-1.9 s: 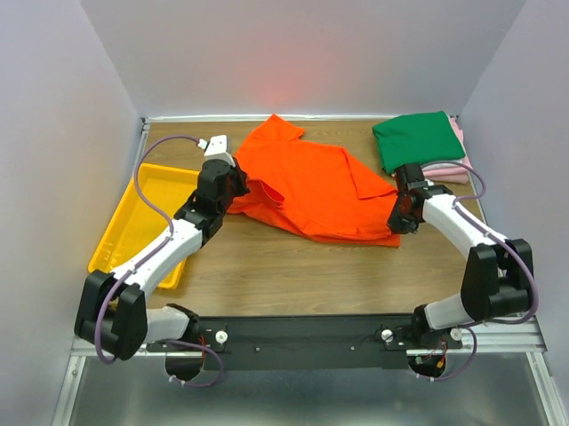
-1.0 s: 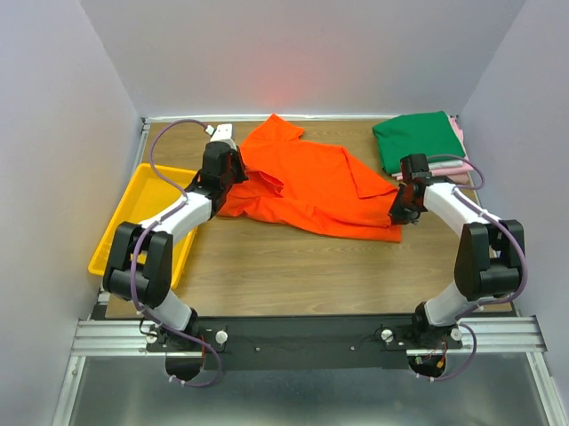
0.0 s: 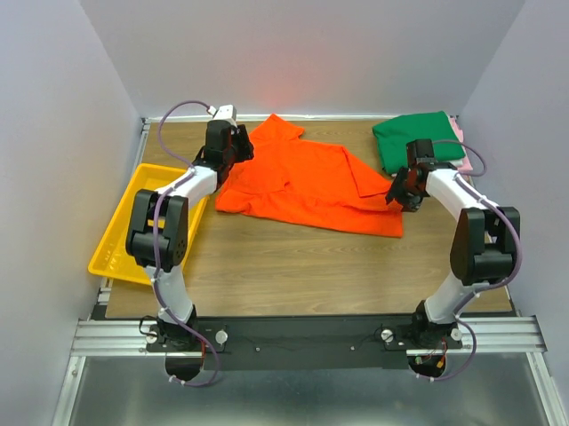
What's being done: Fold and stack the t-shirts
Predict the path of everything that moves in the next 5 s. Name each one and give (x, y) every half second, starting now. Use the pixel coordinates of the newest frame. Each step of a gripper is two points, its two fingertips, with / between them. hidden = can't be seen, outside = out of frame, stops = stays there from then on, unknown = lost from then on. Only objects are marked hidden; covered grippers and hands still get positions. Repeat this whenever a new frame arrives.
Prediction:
orange t-shirt: (305, 183) (305, 183) (305, 183) (305, 183) (304, 186) (301, 194) (305, 202) (305, 203) (308, 210) (309, 217) (309, 217)
robot's left gripper: (238, 148)/(251, 146) (244, 167)/(257, 165) (253, 184)/(266, 182) (252, 194)/(264, 193) (250, 198)/(262, 196) (248, 211)/(260, 209) (250, 208)/(262, 207) (262, 212)/(274, 211) (267, 231)/(280, 230) (266, 229)/(279, 227) (265, 215)/(280, 214)
robot's right gripper: (388, 203)/(402, 210) (381, 198)/(399, 207) (367, 209)/(384, 217) (371, 198)/(389, 205) (361, 214)/(379, 220) (363, 231)/(380, 239) (365, 224)/(383, 233) (363, 228)/(382, 235) (367, 236)/(385, 245) (371, 210)/(389, 217) (368, 218)/(381, 222)

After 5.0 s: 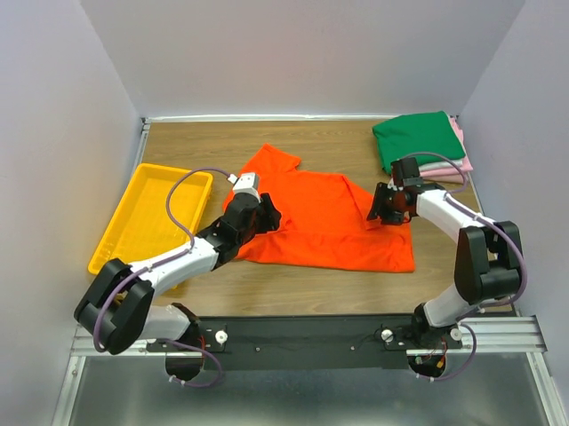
orange t-shirt: (309, 217) (308, 216) (308, 216) (308, 216) (308, 216) (308, 216) (308, 216) (308, 216) (306, 214) (301, 207) (299, 202)
robot's left gripper: (265, 215)/(280, 214) (264, 216)/(279, 214) (261, 215)/(276, 213) (248, 160)/(262, 158) (253, 148)/(266, 148) (249, 142)/(260, 143) (253, 144)/(264, 145) (258, 146)/(266, 147) (261, 147)/(261, 147) (254, 127)/(254, 127) (245, 137)/(245, 137)
robot's right gripper: (368, 218)/(381, 222) (365, 223)/(374, 225) (372, 223)/(373, 223) (375, 214)/(375, 214) (374, 215)/(374, 215) (371, 220)/(371, 220) (369, 218)/(369, 218) (369, 217)/(369, 217) (369, 217)/(369, 217) (377, 197)/(377, 197) (389, 187)/(389, 187)

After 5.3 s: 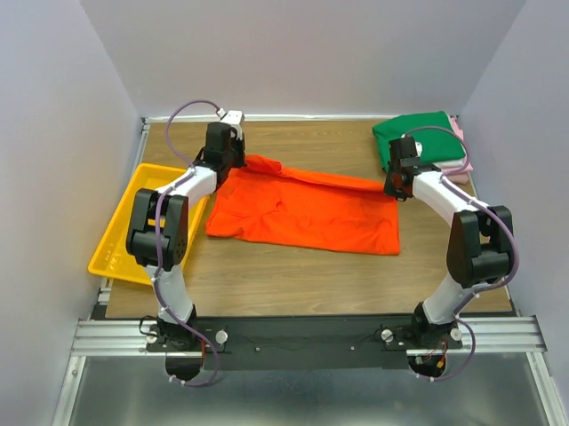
robot's left gripper: (242, 154)/(242, 154) (236, 163)/(236, 163) (233, 188)/(233, 188) (234, 197)/(243, 197) (258, 192)/(267, 192) (265, 199)/(274, 199) (274, 180)/(283, 180) (284, 168)/(292, 169) (292, 170)/(301, 171) (275, 187)/(284, 188) (279, 188)/(287, 188)
robot's right gripper: (392, 194)/(392, 194) (395, 198)/(395, 198) (397, 208)/(397, 208) (391, 209)/(412, 214) (377, 198)/(397, 203) (367, 216)/(385, 221) (363, 234)/(378, 240) (344, 253)/(360, 258) (337, 258)/(354, 261) (345, 258)/(364, 260) (338, 265)/(357, 266)

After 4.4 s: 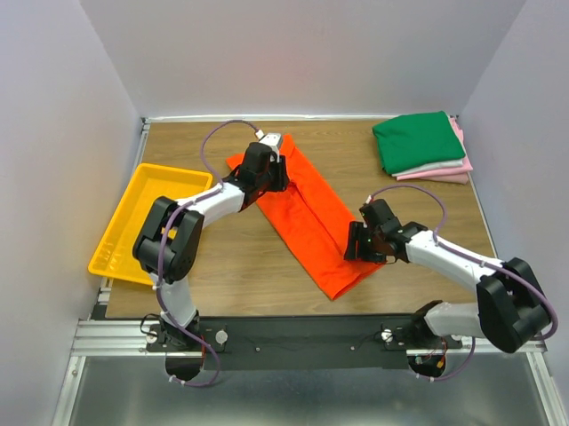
robot's left gripper: (278, 179)/(287, 180) (277, 190)/(286, 191) (282, 183)/(290, 184) (283, 181)/(292, 182) (282, 171)/(291, 172) (278, 233)/(287, 234) (271, 258)/(281, 258) (266, 275)/(276, 276) (266, 289)/(275, 289) (274, 292)/(275, 292) (277, 294)/(277, 294)
robot's right gripper: (345, 256)/(363, 258) (342, 263)/(360, 265) (325, 270)/(343, 271) (297, 276)/(315, 276) (305, 274)/(324, 274) (328, 280)/(348, 280) (338, 283)/(351, 284) (341, 283)/(341, 283) stops

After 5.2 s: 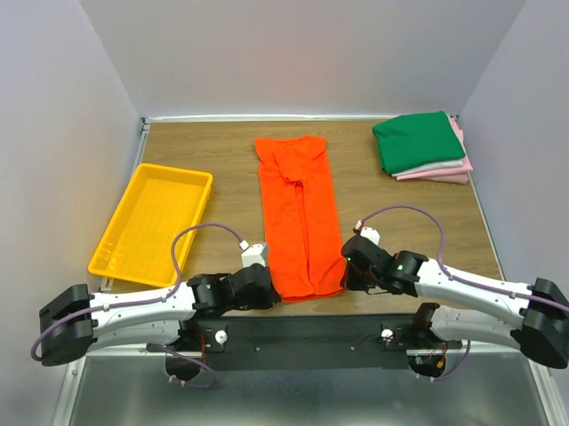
orange t-shirt: (300, 218) (298, 205) (299, 195) (299, 188) (298, 182) (298, 180) (298, 180) (298, 180) (301, 189) (302, 227) (297, 254)
robot's left gripper: (279, 297)/(279, 297) (283, 256)/(283, 256) (273, 224)/(273, 224) (272, 193)/(272, 193) (267, 185)/(269, 185) (254, 185)/(271, 183) (266, 216)/(283, 216) (272, 222)/(279, 222) (275, 228)/(275, 228) (282, 276)/(282, 276) (281, 313)/(281, 313)
robot's right gripper: (342, 282)/(342, 282) (336, 251)/(336, 251) (342, 212)/(342, 212) (337, 184)/(337, 184) (329, 174)/(329, 174) (319, 163)/(340, 165) (333, 208)/(349, 209) (338, 216)/(344, 217) (342, 230)/(342, 230) (338, 268)/(338, 268) (343, 296)/(343, 296)

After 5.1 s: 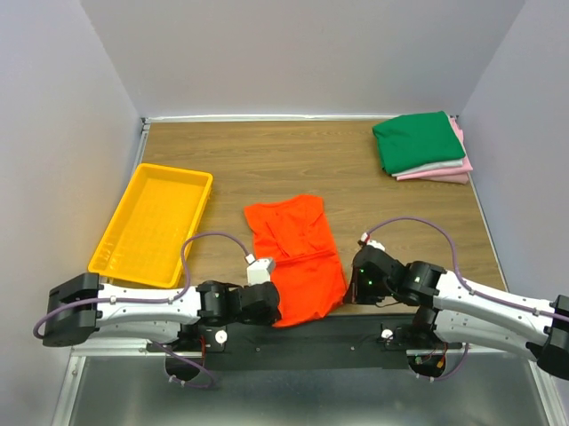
orange t-shirt: (296, 259) (298, 263) (299, 264) (299, 264) (299, 265) (300, 266) (302, 266) (307, 267) (292, 258) (276, 252) (290, 246)
robot's left gripper: (279, 315)/(280, 315) (291, 284)/(317, 287) (306, 252)/(333, 257) (310, 262)/(335, 269) (309, 265)/(333, 274) (310, 267)/(334, 276) (310, 270)/(334, 279) (320, 270)/(343, 282) (308, 260)/(332, 271) (286, 250)/(311, 257) (309, 243)/(330, 257)
robot's right gripper: (344, 299)/(344, 299) (326, 260)/(349, 261) (328, 203)/(348, 205) (319, 200)/(334, 201) (317, 201)/(327, 202) (318, 200)/(319, 200) (327, 195)/(327, 195) (328, 193)/(328, 193) (325, 177)/(340, 180) (344, 206)/(362, 209) (348, 226)/(365, 229)

